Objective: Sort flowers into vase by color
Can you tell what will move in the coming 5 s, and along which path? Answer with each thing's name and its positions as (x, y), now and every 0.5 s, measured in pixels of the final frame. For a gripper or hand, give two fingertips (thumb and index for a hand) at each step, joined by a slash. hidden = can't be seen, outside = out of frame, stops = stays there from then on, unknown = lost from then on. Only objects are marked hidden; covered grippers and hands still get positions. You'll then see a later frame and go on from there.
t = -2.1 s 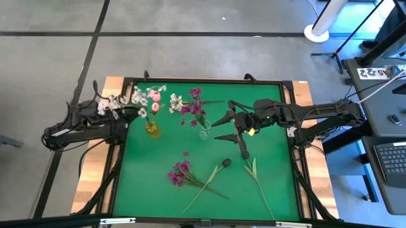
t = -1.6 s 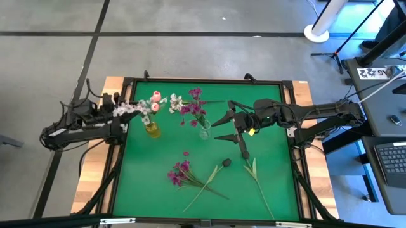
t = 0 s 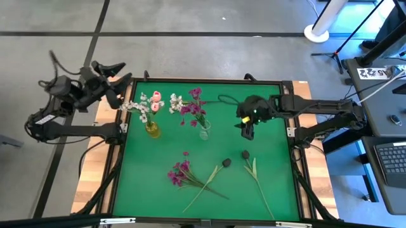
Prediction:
black tulip: (256, 177) (256, 177) (256, 177) (256, 177) (256, 177) (256, 177) (256, 177) (254, 177) (251, 173) (237, 147) (218, 129)
robot's left gripper: (126, 65)/(131, 74) (154, 83)/(158, 96) (173, 139)/(174, 152) (175, 165)/(177, 177) (166, 169)/(168, 179) (168, 175)/(167, 185) (167, 175)/(165, 184) (167, 175)/(165, 184) (167, 173)/(166, 182) (168, 176)/(166, 185) (168, 176)/(166, 186)
robot's right gripper: (235, 126)/(237, 117) (234, 129)/(236, 120) (233, 126)/(236, 117) (231, 137)/(234, 128) (239, 164)/(242, 157) (250, 174)/(255, 168) (252, 177)/(258, 172) (251, 177)/(256, 172) (249, 172)/(250, 171) (233, 139)/(233, 139) (211, 130)/(211, 130)

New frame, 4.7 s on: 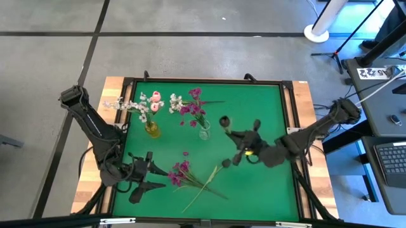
black tulip: (230, 134) (211, 125) (211, 122) (211, 119) (213, 119) (216, 122) stops
robot's right gripper: (226, 131)/(226, 131) (208, 126)/(208, 126) (208, 114)/(208, 114) (209, 121)/(210, 117) (211, 129)/(214, 115) (234, 132)/(239, 118) (233, 169)/(236, 154) (213, 198)/(212, 182) (219, 182)/(220, 169) (216, 174)/(217, 164) (220, 173)/(221, 163)

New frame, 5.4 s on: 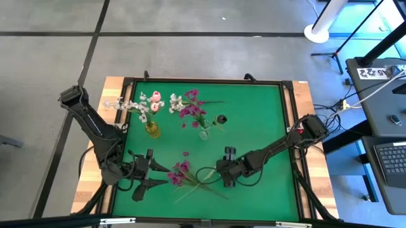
black tulip: (207, 177) (204, 167) (202, 165) (202, 164) (202, 164) (202, 164) (202, 164) (202, 164) (202, 165) (203, 162) (203, 159)
robot's left gripper: (169, 172)/(168, 182) (169, 171)/(168, 181) (175, 171)/(174, 181) (187, 167)/(186, 177) (186, 164)/(186, 172) (186, 166)/(186, 171) (187, 165)/(187, 170) (187, 166)/(187, 167) (186, 166)/(186, 166) (184, 164)/(184, 164) (179, 163)/(179, 163)
robot's right gripper: (220, 171)/(221, 165) (223, 167)/(223, 166) (219, 164)/(219, 164) (218, 163)/(218, 163) (218, 163)/(218, 163) (218, 164)/(218, 163) (218, 164)/(218, 164) (218, 164)/(218, 164) (215, 168)/(215, 161) (223, 164)/(225, 151) (233, 162)/(238, 150)

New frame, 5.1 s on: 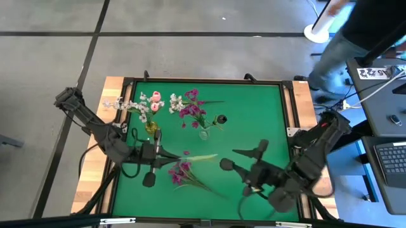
black tulip: (203, 158) (203, 157) (219, 156) (225, 150) (223, 146) (221, 142) (218, 135) (213, 127) (209, 119) (214, 120) (219, 117)
human hand: (328, 13)/(330, 16) (292, 58)/(294, 61) (185, 35)/(187, 40) (144, 33)/(147, 36) (72, 19)/(75, 23) (32, 20)/(33, 25) outside outside outside outside outside
robot's left gripper: (180, 160)/(180, 160) (178, 156)/(178, 156) (197, 154)/(197, 154) (202, 153)/(202, 153) (203, 151)/(202, 152) (194, 141)/(194, 151) (163, 135)/(163, 147) (147, 118)/(149, 129) (142, 110)/(143, 120) stops
robot's right gripper: (228, 162)/(233, 150) (212, 168)/(212, 154) (211, 157)/(209, 144) (210, 155)/(208, 148) (209, 152)/(209, 151) (206, 147)/(206, 147) (206, 137)/(206, 137) (210, 125)/(210, 125) (206, 121)/(206, 121) (205, 129)/(207, 121) (218, 129)/(222, 119)

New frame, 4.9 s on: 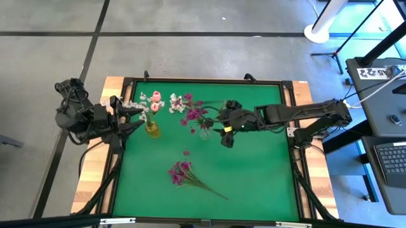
black tulip: (219, 117) (217, 118) (214, 120) hidden hidden hidden hidden hidden hidden (213, 127) (213, 127)
robot's right gripper: (214, 129)/(217, 118) (216, 132)/(219, 120) (206, 135)/(208, 123) (198, 147)/(197, 136) (200, 151)/(198, 141) (202, 146)/(201, 137) (207, 145)/(205, 136) (202, 141)/(200, 130) (200, 141)/(196, 130) (214, 147)/(208, 135) (214, 178)/(212, 164)

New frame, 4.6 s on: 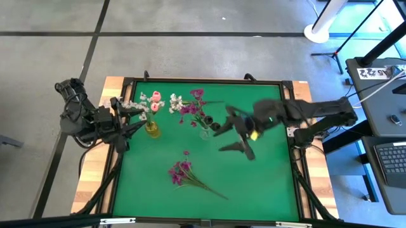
purple flower bunch: (189, 177) (189, 177) (189, 177) (189, 177) (190, 175) (191, 174) (187, 170) (178, 165) (186, 152) (216, 114) (230, 87)
robot's left gripper: (144, 111)/(146, 121) (142, 110)/(143, 120) (143, 112)/(144, 122) (144, 113)/(145, 122) (143, 112)/(145, 121) (143, 112)/(145, 121) (143, 112)/(145, 121) (144, 114)/(145, 123) (146, 120)/(146, 129) stops
robot's right gripper: (218, 150)/(213, 137) (212, 182)/(210, 169) (202, 185)/(203, 175) (199, 190)/(202, 180) (206, 184)/(208, 174) (208, 178)/(209, 175) (203, 174)/(203, 174) (195, 168)/(195, 167) (193, 160)/(193, 160) (224, 126)/(224, 125) (225, 91)/(226, 90)

